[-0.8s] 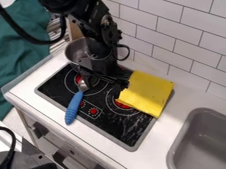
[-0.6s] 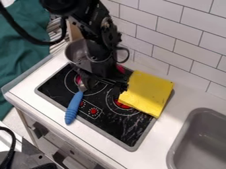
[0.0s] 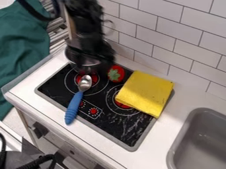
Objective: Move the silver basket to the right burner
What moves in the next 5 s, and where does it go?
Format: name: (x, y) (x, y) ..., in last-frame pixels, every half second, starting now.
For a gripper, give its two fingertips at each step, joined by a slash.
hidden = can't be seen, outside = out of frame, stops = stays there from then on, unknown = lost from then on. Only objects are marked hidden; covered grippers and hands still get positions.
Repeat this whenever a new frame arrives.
silver metal bowl: (89, 55) (89, 55) (89, 55) (90, 57) (91, 61) (105, 55) (133, 66) (153, 80) (157, 81) (157, 84) (156, 84)
spoon with blue handle: (77, 100) (77, 100) (77, 100) (76, 103) (74, 108) stops
black robot gripper: (78, 67)/(104, 75) (51, 58)/(76, 58) (50, 63)/(74, 62) (56, 67)/(73, 65) (66, 69)/(72, 68) (78, 64)/(84, 63) (102, 71)/(109, 72) (122, 79)/(129, 81) (128, 78)/(135, 80) (119, 81)/(135, 85) (115, 78)/(139, 84)

